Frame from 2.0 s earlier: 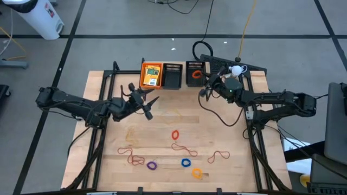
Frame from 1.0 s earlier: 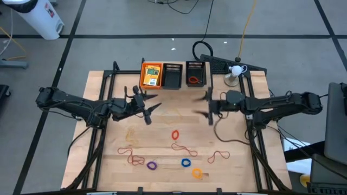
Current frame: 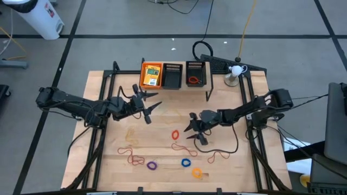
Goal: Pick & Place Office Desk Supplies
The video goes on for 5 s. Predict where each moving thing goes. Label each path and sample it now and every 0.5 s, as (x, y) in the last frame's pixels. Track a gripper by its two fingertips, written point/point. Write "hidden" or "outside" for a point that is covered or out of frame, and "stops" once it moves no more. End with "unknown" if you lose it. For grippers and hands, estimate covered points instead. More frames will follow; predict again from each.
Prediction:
red hair tie: (175, 135) (175, 135) (175, 135) (175, 135) (175, 135) (175, 134) (176, 124) (182, 102) (196, 73) (195, 73) (192, 79)
robot's right gripper: (185, 137)/(183, 131) (178, 141)/(176, 135) (178, 141)/(176, 135) (178, 141)/(175, 136) (176, 141)/(174, 137) (173, 140)/(172, 138) (172, 128)/(172, 128) (184, 98)/(184, 98) (199, 68)/(199, 68) (198, 63)/(199, 63) (193, 68)/(198, 62)

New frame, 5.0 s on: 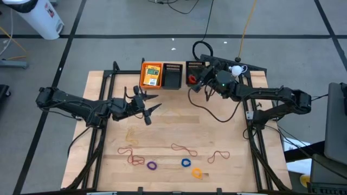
blue hair tie: (186, 162) (186, 162) (186, 162) (186, 162) (186, 162) (185, 163) (183, 163) (180, 164) stops
robot's left gripper: (159, 96)/(162, 103) (159, 96)/(162, 103) (159, 96)/(162, 103) (159, 95)/(162, 103) (159, 96)/(162, 103) (159, 101)/(162, 109) (159, 104)/(162, 111) stops
robot's right gripper: (193, 68)/(198, 63) (185, 113)/(184, 104) (194, 151)/(191, 143) (190, 162)/(187, 155) (191, 166)/(187, 160) (190, 165)/(186, 158) (188, 167)/(184, 160) (185, 167)/(182, 161) (182, 165)/(181, 164) (183, 167)/(180, 163) (183, 168)/(179, 162)

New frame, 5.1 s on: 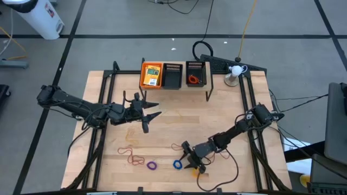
blue hair tie: (178, 165) (178, 165) (178, 165) (172, 166) (169, 165) (173, 151) (189, 105) (199, 79) (198, 78) (199, 81) (200, 81)
robot's right gripper: (183, 168)/(179, 161) (183, 168)/(178, 160) (183, 168)/(178, 160) (177, 172)/(172, 165) (171, 168)/(171, 168) (171, 153)/(171, 152) (186, 104)/(186, 104) (198, 79)/(198, 78) (196, 71)/(198, 69) (190, 82)/(194, 73) (200, 147)/(195, 138)

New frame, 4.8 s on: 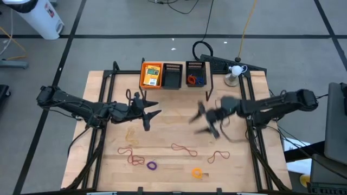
yellow hair tie: (197, 173) (197, 173) (197, 173) (196, 172) (197, 170) (196, 160) (197, 134) (199, 93) (197, 74) (197, 76) (197, 79)
robot's left gripper: (159, 103)/(161, 110) (162, 118)/(162, 126) (166, 130)/(167, 138) (168, 129)/(168, 137) (168, 129)/(169, 136) (168, 129)/(169, 136) (168, 129)/(169, 136) (168, 129)/(169, 136) (168, 129)/(169, 136) (168, 129)/(168, 137) (167, 133)/(167, 141)
robot's right gripper: (194, 132)/(190, 122) (205, 153)/(202, 144) (202, 167)/(197, 160) (198, 174)/(194, 167) (198, 166)/(195, 161) (194, 159)/(194, 159) (198, 130)/(198, 130) (208, 80)/(208, 80) (200, 67)/(200, 67) (198, 67)/(201, 62) (191, 121)/(188, 111)

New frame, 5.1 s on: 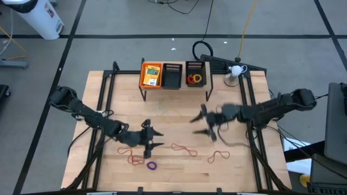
purple hair tie: (152, 166) (152, 166) (152, 166) (152, 166) (153, 162) (166, 136) (182, 105) (194, 78) (195, 71) (196, 71) (196, 81)
robot's left gripper: (163, 137)/(164, 144) (150, 150)/(151, 157) (151, 159)/(152, 166) (151, 157)/(152, 164) (152, 158)/(152, 160) (172, 144)/(172, 145) (184, 104)/(184, 104) (192, 76)/(192, 76) (193, 67)/(193, 68) (194, 66)/(196, 70) (194, 65)/(197, 73)
robot's right gripper: (193, 131)/(190, 121) (194, 145)/(192, 136) stops

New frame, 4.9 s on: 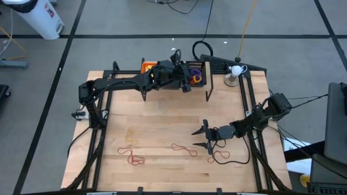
purple hair tie: (196, 73) (198, 115) (200, 115) (200, 115) (200, 115) (198, 116) (196, 117) (197, 110) (201, 90) (202, 79) (200, 79)
robot's left gripper: (194, 64)/(196, 72) (190, 59)/(194, 68) (187, 89)/(188, 100) (169, 113)/(172, 123) (164, 110)/(168, 119) (164, 112)/(168, 121) (165, 115)/(169, 124) (165, 115)/(169, 125) (165, 115)/(169, 125) (165, 113)/(169, 122) (167, 116)/(170, 125)
robot's right gripper: (192, 143)/(191, 135) (192, 143)/(191, 135) (192, 138)/(192, 129) (198, 125)/(199, 117) (199, 123)/(199, 117) (200, 124)/(200, 118) (199, 119)/(199, 119) (192, 119)/(192, 119) (202, 92)/(202, 92) (200, 75)/(200, 75) (197, 74)/(202, 68)

